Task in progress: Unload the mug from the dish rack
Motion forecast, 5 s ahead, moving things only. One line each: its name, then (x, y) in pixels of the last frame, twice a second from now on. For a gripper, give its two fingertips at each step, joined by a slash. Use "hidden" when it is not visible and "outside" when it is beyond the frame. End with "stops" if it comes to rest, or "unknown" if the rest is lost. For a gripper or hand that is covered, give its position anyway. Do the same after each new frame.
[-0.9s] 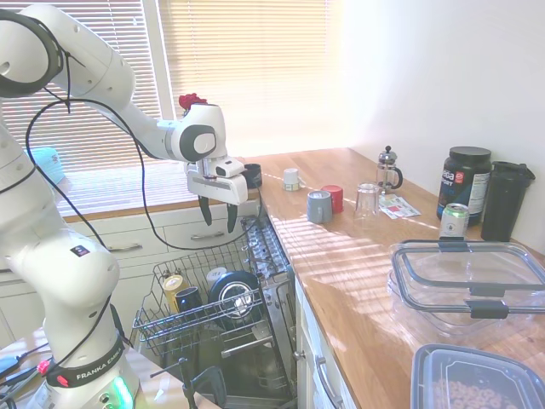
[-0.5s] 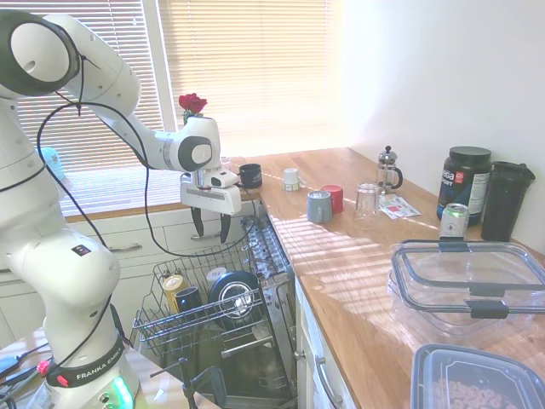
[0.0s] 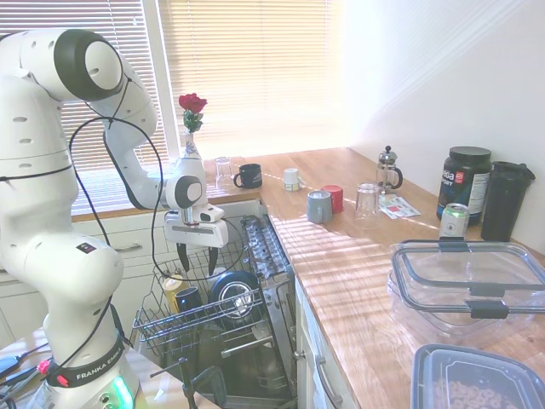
dark blue mug: (189, 302) (189, 302) (189, 302) (189, 302) (189, 302) (189, 302) (191, 301) (189, 293) (192, 278) (205, 241) (226, 196)
gripper: (212, 272)/(190, 269) (193, 292)/(169, 291) (187, 300)/(163, 301) (200, 313)/(176, 316) (207, 309)/(183, 313) (200, 313)/(184, 316) (197, 314)/(192, 315) (194, 311)/(191, 311) (192, 275)/(191, 276) (201, 242)/(200, 242) (222, 196)/(220, 196)

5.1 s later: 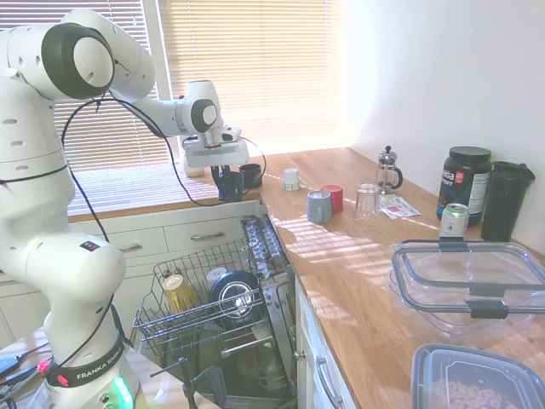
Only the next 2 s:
dark blue mug: (231, 187) (264, 177) (280, 193) (283, 198) (284, 199)
gripper: (229, 190)/(227, 190) (262, 181)/(261, 181) (277, 199)/(276, 199) (281, 211)/(280, 211) (280, 209)/(279, 209)

